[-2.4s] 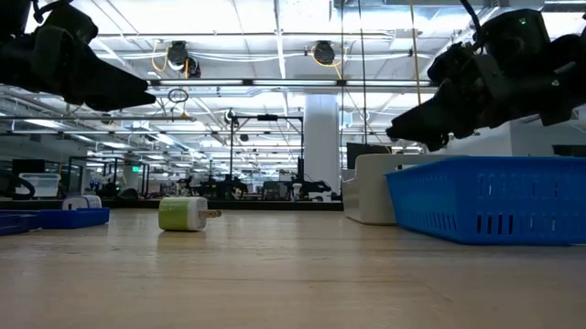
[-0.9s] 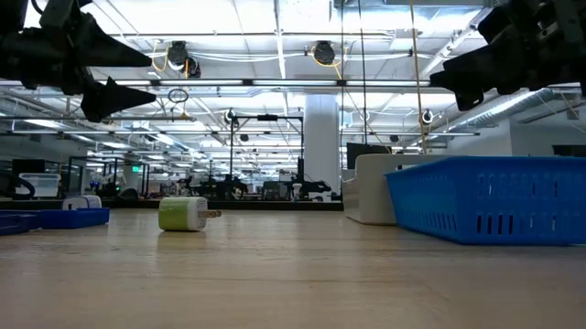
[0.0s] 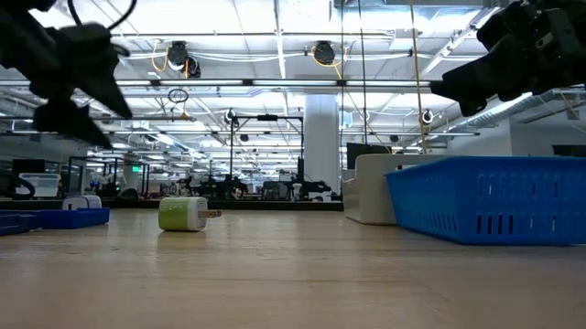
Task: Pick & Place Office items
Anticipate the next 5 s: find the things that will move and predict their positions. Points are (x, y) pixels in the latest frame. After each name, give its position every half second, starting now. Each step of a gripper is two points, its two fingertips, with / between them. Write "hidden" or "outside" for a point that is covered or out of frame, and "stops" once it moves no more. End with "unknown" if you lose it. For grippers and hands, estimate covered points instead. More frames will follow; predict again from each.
purple and white USB charger: (82, 208) (82, 208) (82, 208) (79, 208) (76, 208) (117, 182) (177, 137) (233, 85) (240, 79) (246, 73) (254, 60)
robot's left gripper: (113, 147)/(131, 120) (61, 204)/(103, 194) (52, 218)/(101, 214) (53, 221)/(84, 220) (72, 216)/(86, 218) (109, 200)/(116, 203) (192, 145)/(196, 142) (249, 90)/(250, 78) (257, 72)/(256, 52) (251, 71)/(248, 48) (262, 78)/(258, 53)
robot's right gripper: (445, 71)/(436, 82) (445, 71)/(436, 82) (443, 80)/(435, 90) (442, 79)/(435, 89) (442, 79)/(435, 89) (440, 73)/(433, 83) (423, 70)/(417, 81) (381, 92)/(376, 100) (310, 76)/(306, 75) (277, 59)/(273, 55) (277, 44)/(270, 45)

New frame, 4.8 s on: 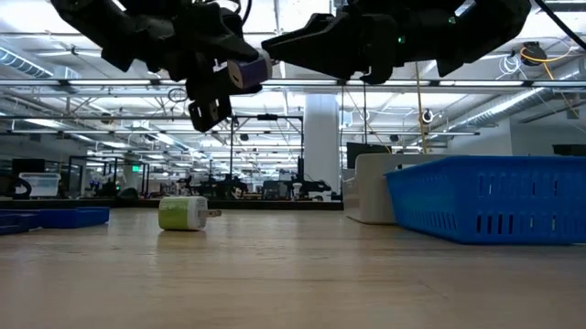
purple and white USB charger: (250, 69) (261, 55) (269, 54) (271, 58) (273, 53) (288, 54) (310, 44) (338, 30) (369, 31) (384, 66) (392, 94)
robot's left gripper: (259, 82)/(256, 59) (269, 68)/(266, 45) (277, 69)/(275, 46) (282, 75)/(278, 46) (274, 49)/(266, 20) (261, 40)/(255, 14) (203, 26)/(199, 9) (168, 49)/(161, 35) (156, 70)/(148, 56) (155, 88)/(148, 74) (154, 105)/(148, 96)
robot's right gripper: (276, 47)/(270, 46) (281, 45)/(270, 48) (279, 46)/(271, 47) (278, 49)/(273, 50) (283, 44)/(276, 49) (294, 45)/(287, 54) (315, 34)/(308, 44) (339, 24)/(333, 34) (370, 21)/(364, 32) (383, 62)/(380, 71) (393, 85)/(389, 95)

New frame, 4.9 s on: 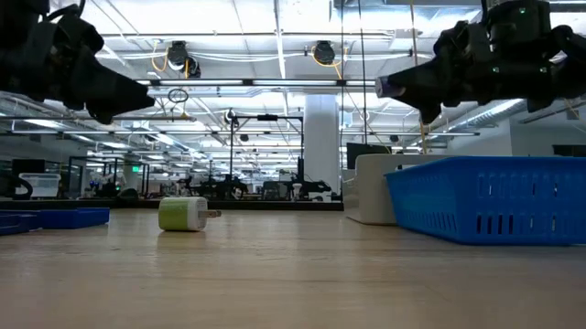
purple and white USB charger: (391, 87) (395, 125) (400, 154) (403, 165) hidden hidden hidden hidden hidden hidden hidden
robot's left gripper: (155, 102)/(148, 92) (154, 103)/(148, 97) (155, 103)/(147, 96) (155, 104)/(147, 96) (155, 103)/(148, 96) (155, 103)/(148, 96) (155, 103)/(147, 95) (155, 103)/(147, 95) (155, 103)/(148, 96) (155, 103)/(147, 96) (155, 90)/(146, 67)
robot's right gripper: (390, 79)/(387, 89) (395, 116)/(394, 123) (399, 147)/(402, 150) (400, 155)/(403, 157) (398, 153)/(402, 156) (394, 147)/(399, 152) (385, 123)/(386, 133) (391, 70)/(380, 90) (405, 40)/(386, 63) stops

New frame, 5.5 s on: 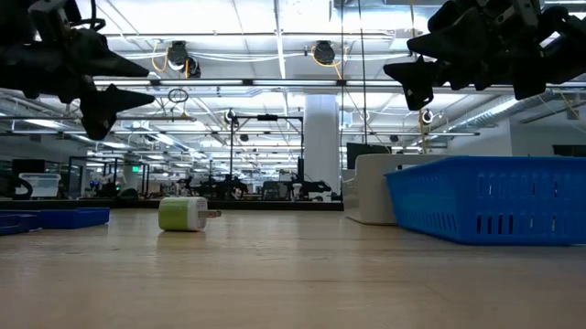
small flat blue box: (73, 218) (73, 218) (73, 218) (74, 218) (84, 216) (92, 213) (87, 213) (87, 213) (137, 211) (183, 212) (189, 212)
robot's left gripper: (155, 98)/(149, 76) (141, 95)/(134, 68) (94, 163)/(104, 146) (76, 200)/(87, 190) (98, 207)/(105, 202) (103, 190)/(111, 191) (92, 181)/(107, 182) (70, 198)/(91, 205) (66, 204)/(97, 212) (122, 201)/(134, 206) (170, 198)/(187, 191)

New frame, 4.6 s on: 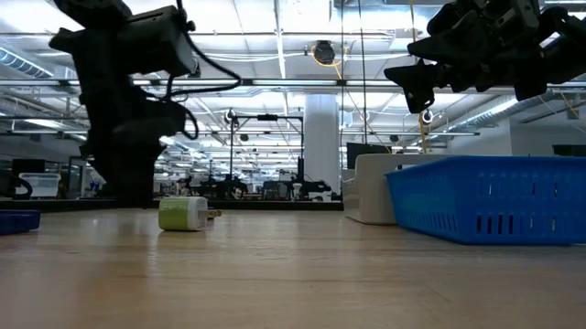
robot's left gripper: (136, 203)/(150, 204) (169, 200)/(186, 193) (188, 185)/(205, 178) (175, 220)/(194, 217) (170, 216)/(187, 217) (177, 210)/(187, 214) (187, 180)/(189, 180) (184, 180)/(191, 180) (174, 197)/(188, 200) (173, 218)/(180, 224) (176, 220)/(179, 223)

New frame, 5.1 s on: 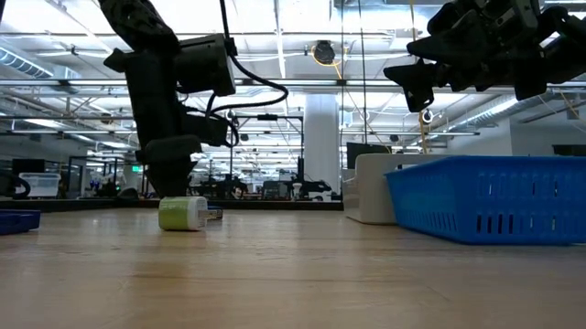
small flat blue box: (196, 212) (220, 169) (243, 107) (247, 64) (249, 58) (250, 59) (258, 60) (272, 52) (287, 44) (342, 11) hidden
robot's left gripper: (178, 218)/(181, 222) (196, 176)/(199, 175) (235, 118)/(232, 101) (229, 81)/(219, 53) (230, 81)/(220, 52) (234, 84)/(225, 56) (234, 84)/(225, 54) (244, 97)/(236, 52) (222, 28)/outside (175, 11)/outside (146, 62)/(132, 39)
robot's right gripper: (404, 44)/(386, 66) (391, 62)/(379, 81) (353, 62)/(342, 74) (295, 63)/(288, 66) (279, 53)/(271, 56) (276, 47)/(271, 48) (275, 48)/(273, 48) (276, 50)/(274, 51) (306, 33)/(303, 36) (370, 1)/(365, 7) outside

